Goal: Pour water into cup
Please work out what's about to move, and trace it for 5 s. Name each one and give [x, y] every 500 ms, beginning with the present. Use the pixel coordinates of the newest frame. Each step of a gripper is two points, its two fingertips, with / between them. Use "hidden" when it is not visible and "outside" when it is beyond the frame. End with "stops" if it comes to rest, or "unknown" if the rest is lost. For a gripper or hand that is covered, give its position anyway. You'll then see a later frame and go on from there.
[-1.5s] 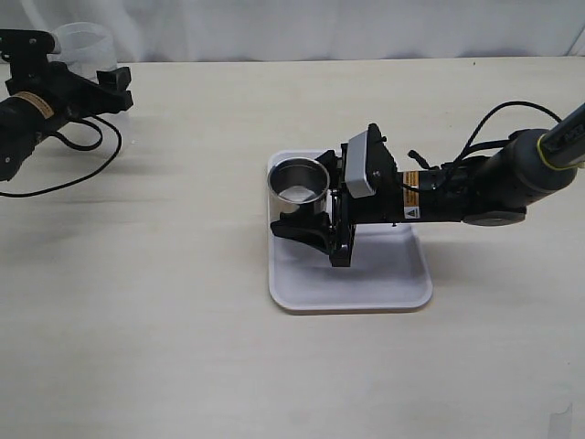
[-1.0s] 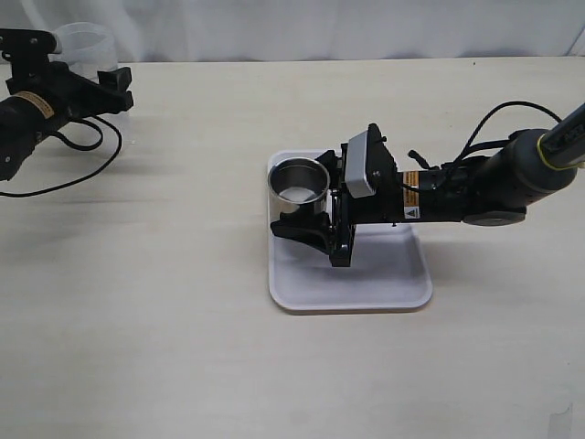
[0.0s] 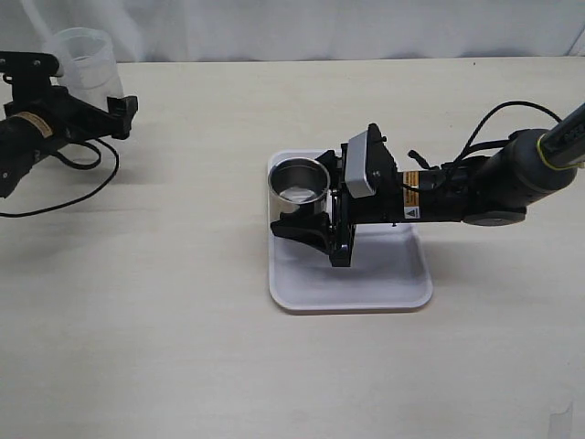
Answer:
stainless steel cup: [299, 195] [299, 195] [299, 195] [303, 192] [311, 188] [318, 185] [321, 183] [337, 182] [348, 188] [347, 192] [346, 193]
robot's left gripper: [74, 92]/[138, 100] [69, 109]/[135, 120] [49, 93]/[122, 108] [18, 58]/[100, 75] [3, 43]/[75, 57] outside outside outside stops
robot's right gripper: [269, 225]/[279, 179] [269, 225]/[279, 179] [269, 225]/[279, 179] [275, 221]/[285, 176] [287, 212]/[298, 169] [289, 211]/[301, 167] [289, 210]/[301, 167] [316, 197]/[331, 158] [317, 212]/[332, 175] stops

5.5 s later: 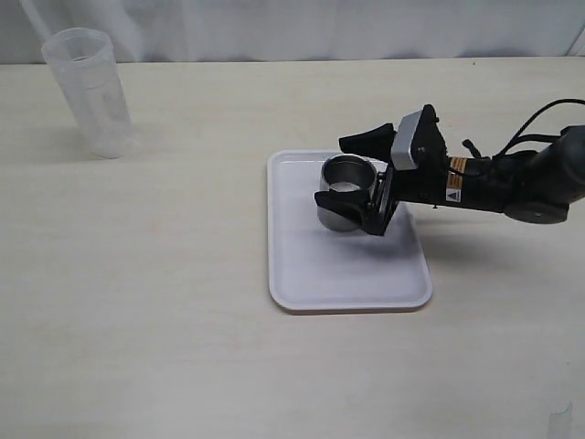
robot's right gripper: [314, 196]/[336, 147] [324, 143]/[340, 110] [353, 73]/[355, 69] outside outside outside outside outside outside outside outside

